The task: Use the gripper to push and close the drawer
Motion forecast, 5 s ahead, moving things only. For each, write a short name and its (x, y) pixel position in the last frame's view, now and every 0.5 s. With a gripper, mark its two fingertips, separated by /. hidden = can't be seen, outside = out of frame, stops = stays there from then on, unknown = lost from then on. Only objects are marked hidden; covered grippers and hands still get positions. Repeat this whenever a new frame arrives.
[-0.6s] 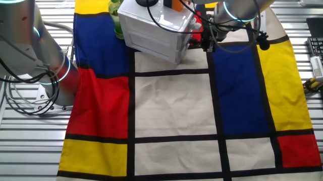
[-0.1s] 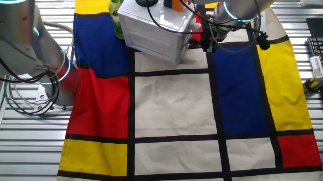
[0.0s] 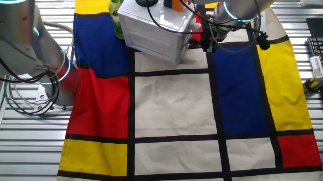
gripper: (200, 44)/(200, 44) (200, 45)/(200, 45) (200, 45)/(200, 45) (200, 45)/(200, 45) (200, 45)/(200, 45) (199, 45)/(199, 45) (199, 45)/(199, 45) (199, 44)/(199, 44) (198, 42)/(198, 42) (198, 43)/(198, 43) (208, 49)/(208, 49)

